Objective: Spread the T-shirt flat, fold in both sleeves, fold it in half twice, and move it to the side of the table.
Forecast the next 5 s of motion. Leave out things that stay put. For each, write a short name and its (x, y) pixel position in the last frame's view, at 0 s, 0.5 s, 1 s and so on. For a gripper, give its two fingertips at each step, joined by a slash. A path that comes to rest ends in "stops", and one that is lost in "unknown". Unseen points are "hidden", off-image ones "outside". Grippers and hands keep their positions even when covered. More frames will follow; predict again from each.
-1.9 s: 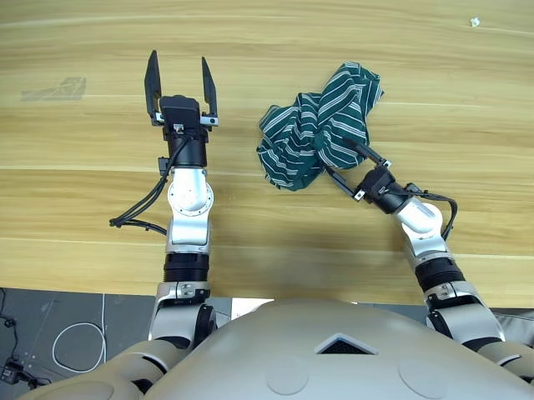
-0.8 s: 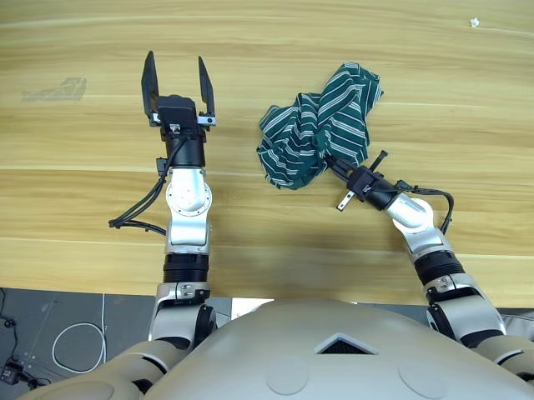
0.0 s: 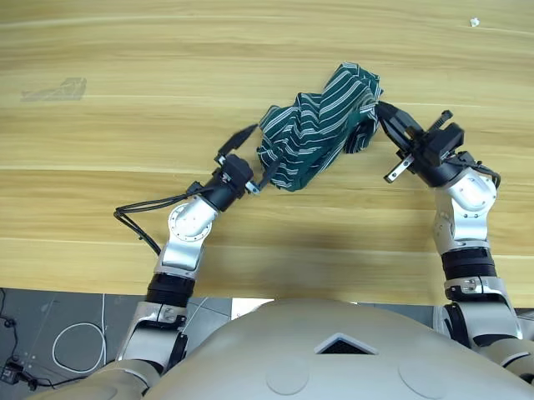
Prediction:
green striped T-shirt: (321, 124) (321, 122) (319, 121) (318, 121) (318, 119) (318, 121) (319, 123) (319, 123) (319, 124) (319, 124) (321, 89)
left gripper: (258, 124)/(283, 153) (276, 145)/(302, 190) (279, 155)/(301, 198) (286, 166)/(300, 190) (295, 173)/(296, 176) (288, 169)/(289, 172) (281, 165)/(282, 168) (278, 163)/(279, 167) (280, 166)/(281, 169) (274, 155)/(275, 158) (261, 132)/(263, 136)
right gripper: (375, 106)/(378, 102) (376, 85)/(380, 81) (370, 78)/(374, 74) (367, 79)/(370, 75) (363, 83)/(366, 79) (358, 114)/(365, 102) (353, 144)/(363, 126) (343, 159)/(357, 133) (338, 160)/(351, 136) (346, 152)/(354, 138) (355, 144)/(360, 132)

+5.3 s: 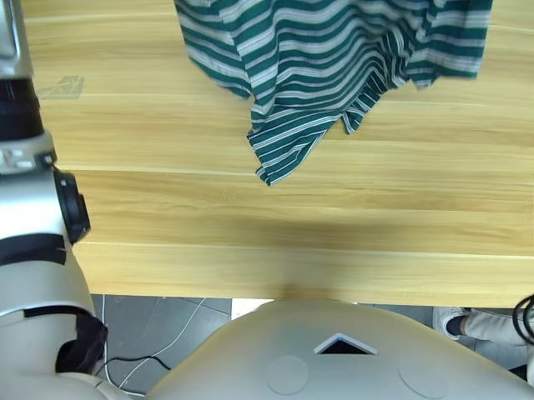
green striped T-shirt: (321, 40) (307, 11) (326, 43) (314, 36) (315, 12) (320, 5) (343, 43) (328, 108) (307, 164) stops
left gripper: outside outside outside outside outside outside (305, 86)/(305, 90) (289, 161)/(289, 165) (272, 237)/(272, 241) (267, 215)/(267, 228) (262, 96)/(260, 140)
right gripper: outside outside outside outside outside outside (389, 6)/(394, 0) (367, 123)/(370, 115) (347, 247)/(347, 234) (353, 252)/(346, 220) (348, 157)/(353, 96)

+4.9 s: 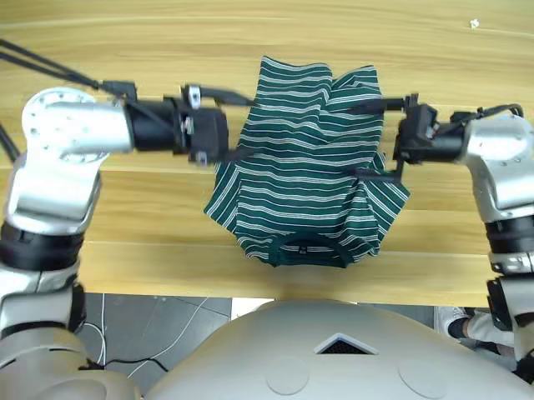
green striped T-shirt: (307, 168) (308, 167) (305, 164) (299, 159) (297, 158) (298, 158) (298, 158) (294, 164) (296, 169) (299, 170) (294, 171)
left gripper: (259, 104)/(259, 151) (270, 62)/(262, 97) (224, 64)/(230, 96) (221, 63)/(226, 92) (200, 36)/(224, 80) (206, 102)/(223, 139) (216, 164)/(225, 194) (225, 194)/(225, 223) (211, 197)/(211, 226) (207, 200)/(209, 228) (200, 192)/(202, 220)
right gripper: (343, 173)/(346, 111) (367, 96)/(378, 36) (382, 98)/(398, 38) (390, 55)/(417, 6) (410, 56)/(464, 14) (401, 130)/(430, 82) (394, 187)/(402, 136) (396, 189)/(403, 139) (398, 194)/(402, 144) (396, 197)/(401, 148) (395, 204)/(399, 155)

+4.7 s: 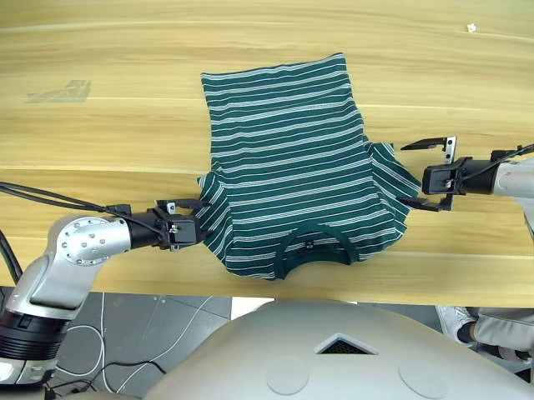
green striped T-shirt: (299, 170) (291, 171) (287, 175) (286, 175) (286, 175) (283, 176) stops
left gripper: (211, 204)/(213, 232) (192, 184)/(195, 212) (172, 175)/(174, 203) (78, 65)/(115, 98) (132, 117)/(152, 135) (178, 173)/(181, 179) (152, 189)/(155, 196) (152, 217)/(164, 216) (160, 217)/(177, 211) (161, 206)/(172, 202) (177, 205)/(180, 205)
right gripper: (395, 198)/(400, 149) (395, 208)/(398, 158) (385, 220)/(385, 172) (394, 99)/(450, 29) (434, 32)/(501, 0) (461, 0)/(530, 0) (466, 12)/(532, 0) (471, 36)/(532, 5) (461, 50)/(532, 12) (448, 59)/(529, 18) (438, 69)/(518, 26)

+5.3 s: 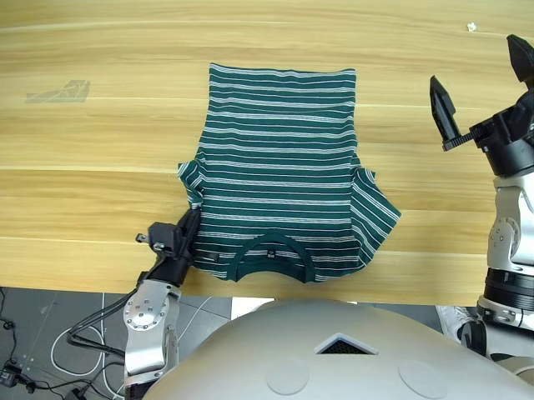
left gripper: (194, 208)/(199, 208) (229, 215)/(233, 217) (245, 228)/(259, 236) (224, 210)/(241, 221) (196, 189)/(213, 198) (195, 192)/(213, 199) (202, 195)/(219, 201) (212, 198)/(231, 204) (219, 201)/(239, 206) (226, 205)/(245, 211) (230, 205)/(248, 211)
right gripper: (433, 76)/(510, 35) (421, 89)/(493, 52) (401, 122)/(460, 87) (388, 175)/(431, 147) (380, 222)/(407, 203) (376, 221)/(392, 211) (371, 214)/(382, 209) (364, 206)/(374, 201) (354, 209)/(360, 204) (343, 216)/(347, 210) (329, 218)/(335, 207)

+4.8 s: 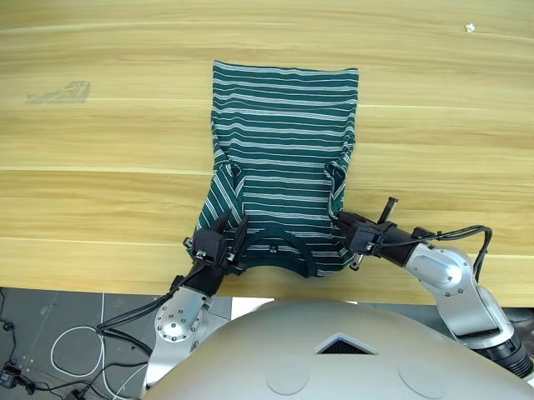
green striped T-shirt: (279, 168) (281, 168) (281, 168) (281, 168) (281, 168) (281, 168) (281, 168) (281, 168) (281, 168) (284, 167) (295, 164)
left gripper: (229, 209)/(247, 215) (231, 196)/(250, 203) (212, 181)/(232, 187) (190, 176)/(211, 180) (194, 177)/(215, 182) (201, 178)/(221, 184) stops
right gripper: (334, 218)/(338, 212) (321, 217)/(331, 195) (338, 216)/(361, 178) (359, 231)/(382, 202) (350, 242)/(361, 230) (346, 242)/(351, 238) (346, 241)/(353, 235) (347, 241)/(356, 230) (349, 242)/(354, 235) (357, 236)/(361, 232) (385, 222)/(388, 218)

